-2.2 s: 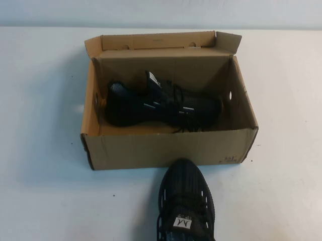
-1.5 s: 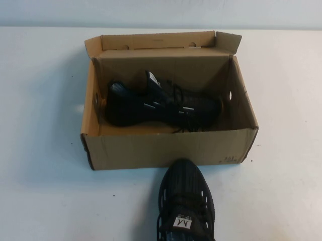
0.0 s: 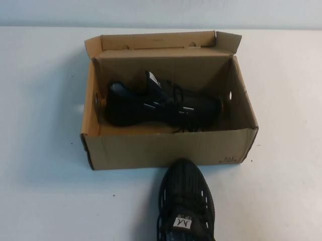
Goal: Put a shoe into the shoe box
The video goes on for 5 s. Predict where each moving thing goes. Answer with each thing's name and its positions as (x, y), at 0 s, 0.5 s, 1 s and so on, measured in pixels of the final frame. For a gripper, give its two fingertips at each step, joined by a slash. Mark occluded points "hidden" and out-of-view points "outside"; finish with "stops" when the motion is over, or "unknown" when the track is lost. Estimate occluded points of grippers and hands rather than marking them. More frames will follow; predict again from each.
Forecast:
robot's right gripper: outside outside outside outside (301, 148)/(301, 148) (268, 193)/(269, 193) (208, 231)/(231, 216) (186, 235)/(207, 221) (199, 229)/(220, 211) outside/(204, 218) outside/(193, 219)

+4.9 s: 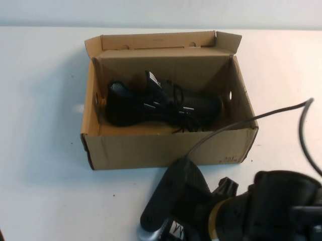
black sneaker: (187, 211) (187, 211) (187, 210) (187, 210) (187, 210) (187, 210) (187, 210) (184, 209) (185, 206) (193, 193) (202, 159)
robot's left gripper: outside outside outside outside outside outside outside outside outside outside (94, 165)/(94, 165)
robot's right gripper: outside/(191, 222) (191, 218)/(208, 196) (167, 220)/(187, 198) outside/(212, 228) outside/(221, 237) (193, 230)/(216, 216) (189, 232)/(209, 219) (200, 225)/(200, 224) (207, 212)/(208, 211) (207, 170)/(207, 169) (220, 118)/(220, 117)

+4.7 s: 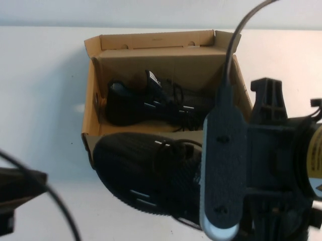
black sneaker: (196, 185) (205, 142) (214, 122) (205, 142) (205, 142) (207, 142) (211, 141) (210, 132) (197, 109) (186, 89) (183, 81)
robot's left gripper: (41, 183)/(41, 183) (114, 134)/(114, 134) (120, 99)/(121, 99) (109, 115)/(135, 114) (138, 121)/(157, 116) (145, 120)/(148, 119) (144, 122)/(147, 121) (149, 115)/(152, 114) (140, 86)/(143, 85) (135, 76)/(138, 75) (132, 67)/(135, 66)
robot's right gripper: (211, 154)/(211, 153) (219, 105)/(219, 104) (230, 87)/(230, 86) (218, 105)/(218, 105) (218, 105)/(218, 104) (218, 103)/(218, 102) (212, 130)/(215, 107) (215, 135)/(220, 101) (194, 95)/(207, 66) (177, 89)/(188, 63) (180, 84)/(194, 58)

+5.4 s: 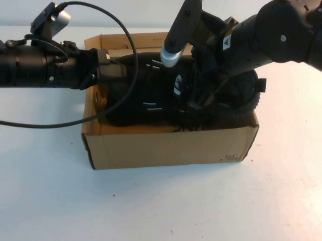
black sneaker: (184, 85) (189, 75) (189, 70) (189, 61) (190, 57) (191, 59) (190, 59) (188, 60) (188, 59) (189, 57) (182, 68)
robot's left gripper: (134, 70)/(137, 69) (139, 66)/(142, 64) (137, 61)/(140, 60) (136, 56)/(139, 54) (136, 53)/(139, 51) (138, 54)/(141, 53) (140, 54)/(143, 53) (140, 54)/(143, 52) (140, 53)/(143, 51) (140, 55)/(147, 51) (101, 31)/(108, 16)
robot's right gripper: (179, 92)/(194, 64) (204, 82)/(218, 49) (202, 81)/(215, 47) (216, 73)/(233, 40) (223, 66)/(250, 40) (218, 41)/(238, 52) (206, 41)/(224, 53) (197, 49)/(214, 62) (175, 52)/(190, 62) (182, 57)/(183, 57) (181, 58)/(182, 58)

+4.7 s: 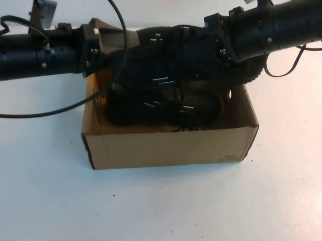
black sneaker: (189, 57) (178, 76) (166, 95) (161, 108) (159, 117) (161, 121) (167, 120) (170, 121) stops
robot's left gripper: (137, 53)/(149, 43) (81, 27)/(86, 10) (80, 27)/(84, 10) stops
robot's right gripper: (181, 56)/(181, 57) (180, 58)/(181, 59) (160, 85)/(161, 86) (152, 104)/(152, 105) (150, 119)/(151, 120) (146, 115)/(156, 122) (148, 96)/(164, 105) (171, 111)/(190, 116) (194, 120)/(214, 122) (192, 79)/(203, 79) (197, 118)/(197, 118)

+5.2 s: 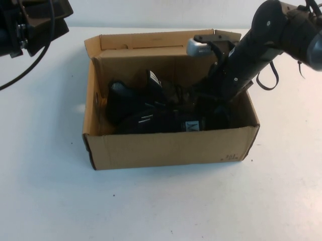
black sneaker: (172, 123) (172, 123) (172, 123) (172, 123) (171, 123) (168, 122) (164, 118) (163, 121) stops
robot's left gripper: (81, 25)/(84, 12) (81, 24)/(84, 12) (83, 35)/(88, 26) (83, 35)/(88, 26) (83, 35)/(88, 26) (82, 33)/(87, 23) (82, 33)/(87, 23) (82, 32)/(87, 22) (82, 32)/(87, 22) (77, 18)/(82, 9) (70, 16)/(71, 16)
robot's right gripper: (199, 113)/(199, 113) (194, 109)/(194, 109) (183, 94)/(195, 91) (198, 120)/(218, 115) (186, 133)/(203, 131) (173, 122)/(173, 122) (173, 116)/(173, 116) (173, 123)/(174, 123) (175, 130)/(177, 131) (167, 103)/(186, 106) (220, 53)/(221, 53)

